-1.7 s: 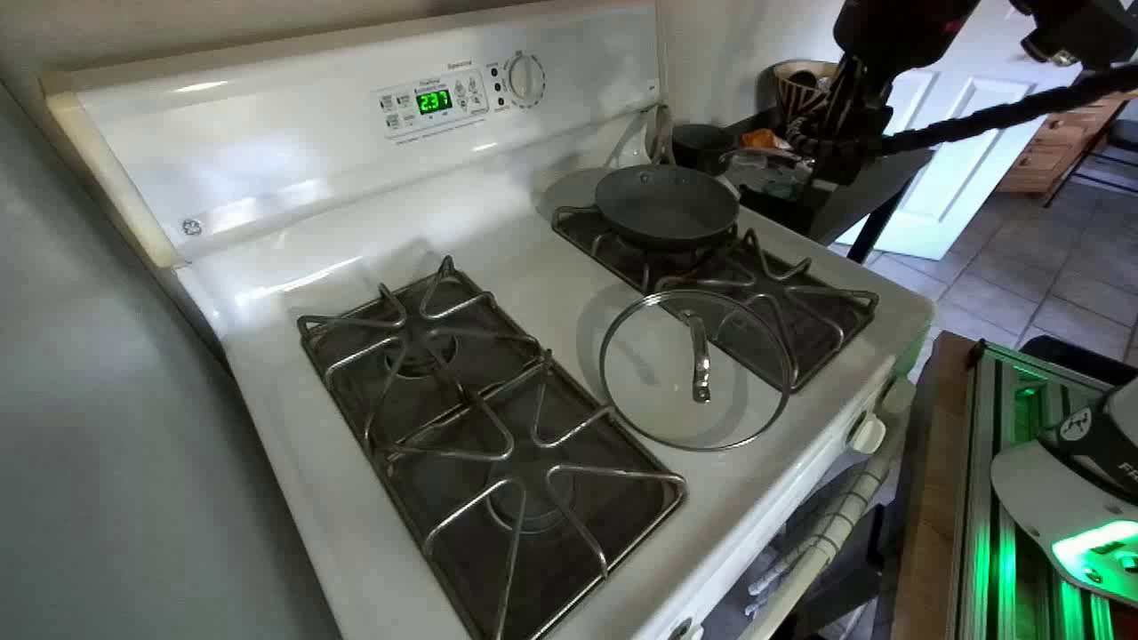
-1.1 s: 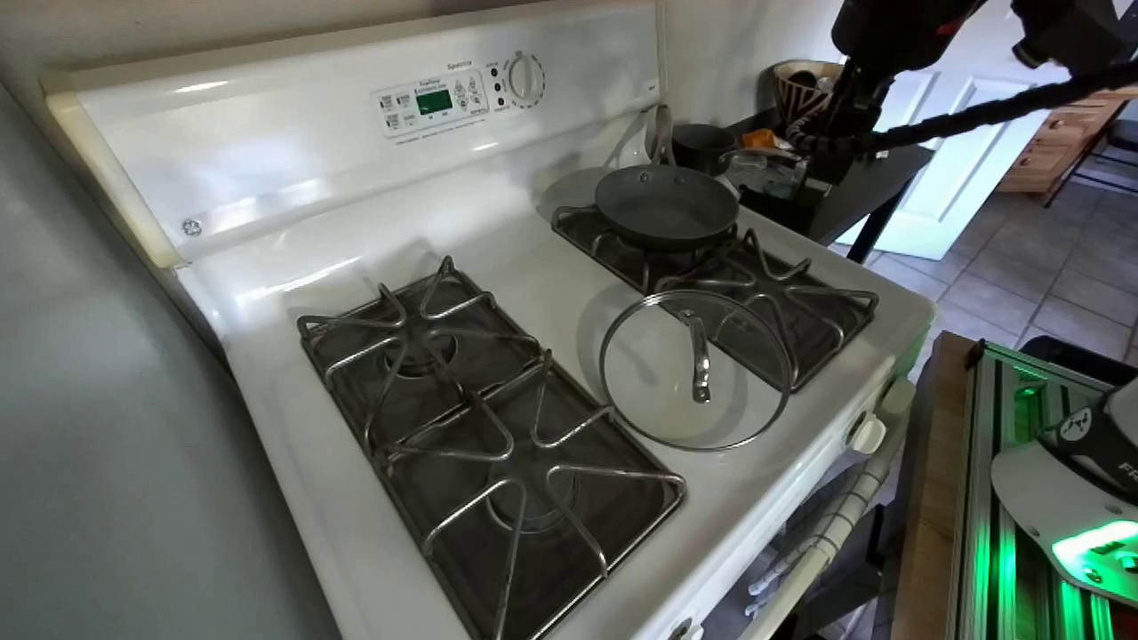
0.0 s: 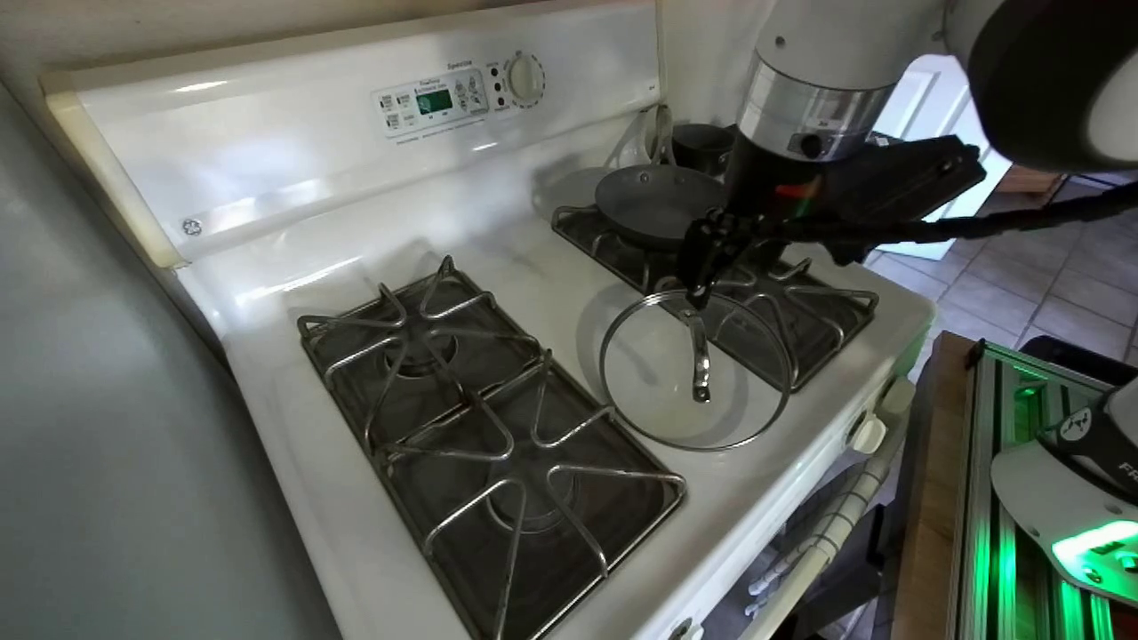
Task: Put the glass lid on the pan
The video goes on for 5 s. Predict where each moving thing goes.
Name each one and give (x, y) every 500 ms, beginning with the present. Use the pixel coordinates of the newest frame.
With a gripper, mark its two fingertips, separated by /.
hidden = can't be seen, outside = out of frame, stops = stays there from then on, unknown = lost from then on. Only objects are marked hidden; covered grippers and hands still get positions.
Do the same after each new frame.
glass lid with metal handle: (695, 368) (695, 368) (695, 368) (695, 368) (686, 363) (671, 351) stops
gripper: (760, 264)/(698, 301) (740, 299)/(679, 334) (709, 324)/(666, 348) (705, 326)/(650, 357) (696, 341)/(658, 362) (679, 347)/(672, 351) (678, 346)/(671, 349) (689, 332)/(655, 351) (677, 320)/(652, 334) (665, 320)/(659, 324) (665, 321)/(658, 324)

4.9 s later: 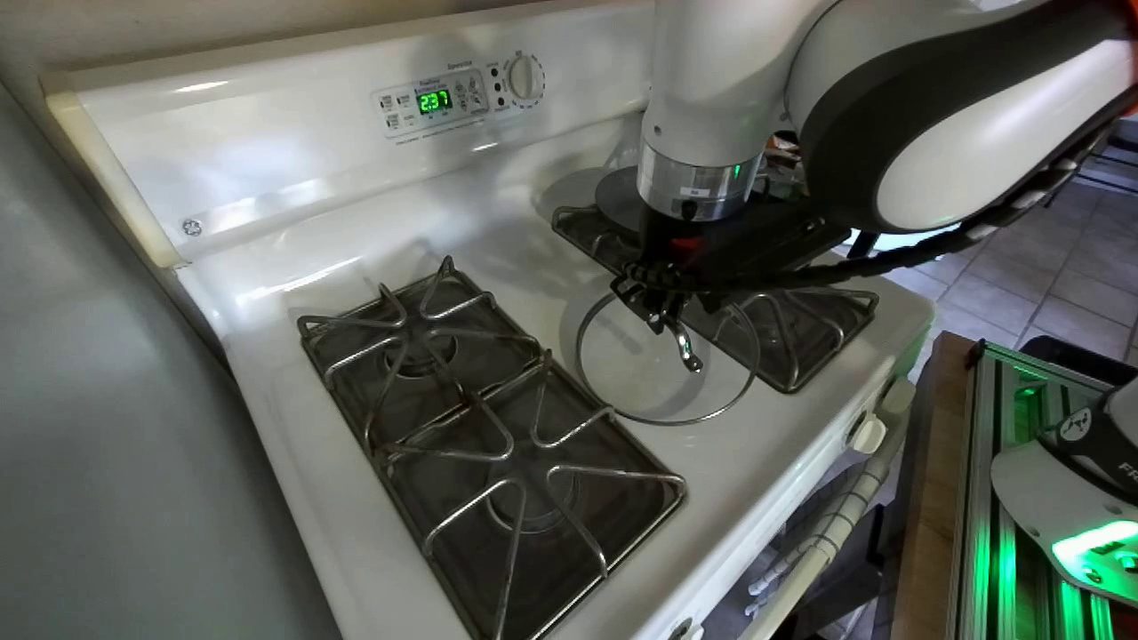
glass lid with metal handle: (667, 348) (658, 320) (650, 286) (649, 232) (650, 218) (650, 200) (654, 191) (661, 188) (668, 188) stops
gripper: (665, 320)/(658, 324) (661, 305)/(654, 308) (655, 255)/(647, 258) (660, 186)/(652, 187) (660, 189)/(653, 190) (656, 164)/(649, 164) (657, 159)/(650, 159) (666, 158)/(659, 157) (677, 160)/(670, 160) stops

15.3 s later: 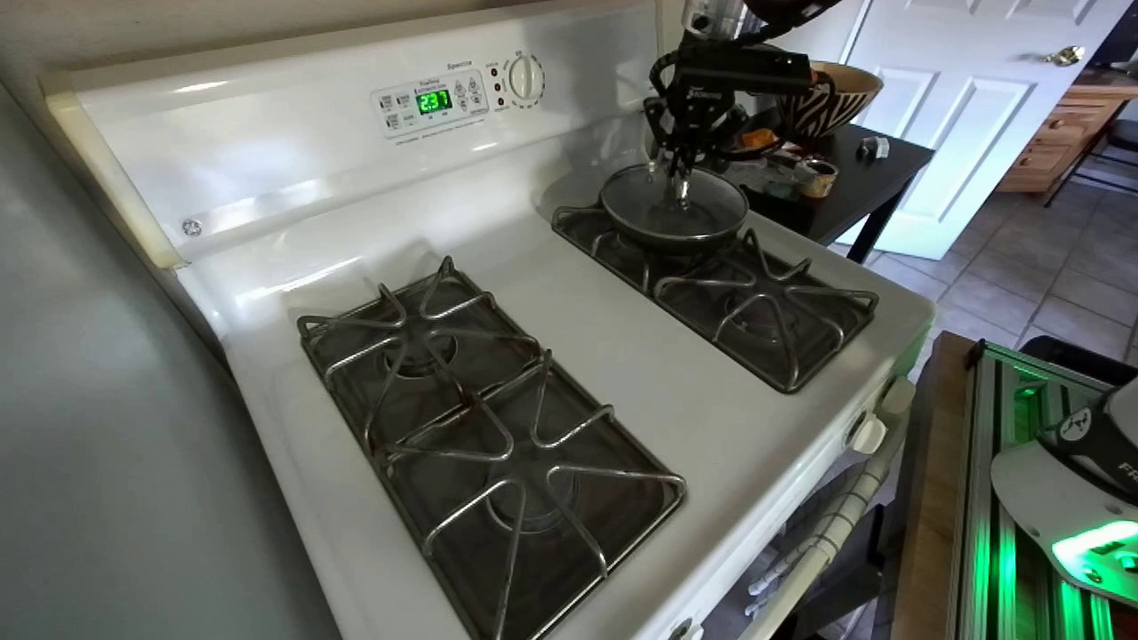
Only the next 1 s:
gripper: (682, 173)/(675, 173) (695, 159)/(652, 156) (700, 107)/(642, 106)

